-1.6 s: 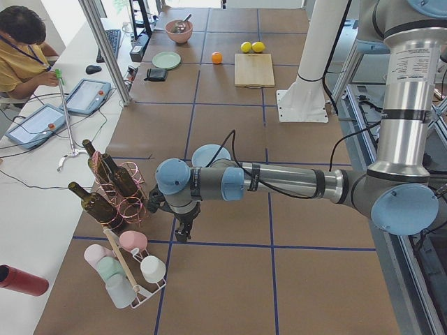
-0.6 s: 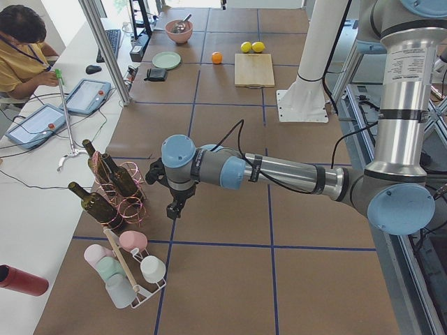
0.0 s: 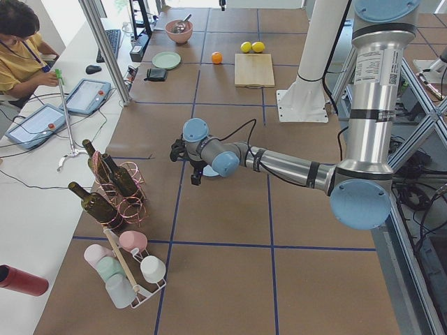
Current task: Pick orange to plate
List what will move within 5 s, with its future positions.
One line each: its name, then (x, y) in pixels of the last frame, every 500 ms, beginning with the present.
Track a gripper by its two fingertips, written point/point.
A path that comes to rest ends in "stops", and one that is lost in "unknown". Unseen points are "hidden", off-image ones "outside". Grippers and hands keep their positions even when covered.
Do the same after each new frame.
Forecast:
light blue plate: (211, 161) (211, 161) (211, 161) (211, 161) (212, 150) (215, 115) (219, 102) (223, 102) stops
robot's left gripper: (196, 183)/(204, 165) (206, 182)/(210, 167) (207, 183)/(211, 168) (207, 183)/(210, 172) (207, 166)/(207, 165) (210, 122)/(210, 122) (220, 112)/(220, 112) (223, 114)/(223, 113) (222, 111)/(223, 109) (220, 113)/(221, 100) (219, 113)/(220, 101)
robot's right gripper: (225, 11)/(223, 6) (225, 11)/(223, 6) (226, 12)/(223, 8) (226, 13)/(223, 9) (225, 13)/(223, 9) (225, 13)/(222, 9) (225, 15)/(222, 11) (226, 17)/(222, 13) (226, 23)/(221, 19) (219, 37)/(217, 33) (217, 54)/(216, 48)

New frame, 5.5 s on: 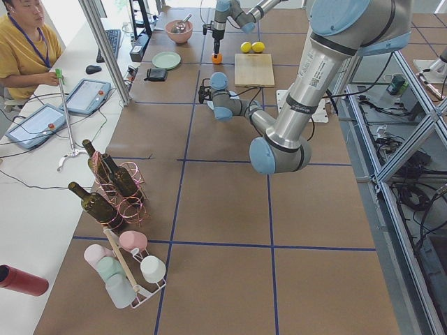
robot's left gripper: (219, 113)/(220, 101) (219, 113)/(220, 100) (219, 113)/(220, 101) (219, 111)/(220, 98) (219, 107)/(221, 93) (218, 114)/(219, 99) (217, 114)/(219, 100) (217, 115)/(219, 100) (217, 114)/(219, 100) (217, 114)/(218, 99) (209, 121)/(211, 105)
robot's right gripper: (217, 58)/(217, 51) (218, 60)/(217, 53) (219, 62)/(218, 55) (218, 63)/(218, 57) (216, 72)/(216, 68) (224, 92)/(226, 88) (223, 99)/(225, 94) (221, 102)/(223, 97) (223, 103)/(225, 96) (223, 96)/(225, 89) (224, 66)/(225, 59)

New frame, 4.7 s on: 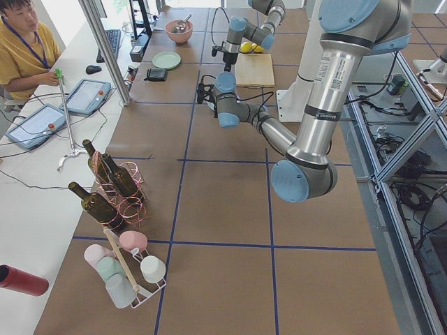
robot's left gripper: (215, 114)/(217, 99) (205, 129)/(209, 113) (188, 160)/(198, 146) (178, 195)/(189, 179) (190, 219)/(199, 196) (195, 227)/(203, 203) (195, 229)/(203, 206) (197, 233)/(204, 208) (197, 233)/(204, 209) (199, 237)/(205, 212) (198, 239)/(204, 214)
robot's right gripper: (224, 85)/(226, 79) (222, 54)/(222, 47) (220, 24)/(218, 18) (223, 8)/(220, 2) stops

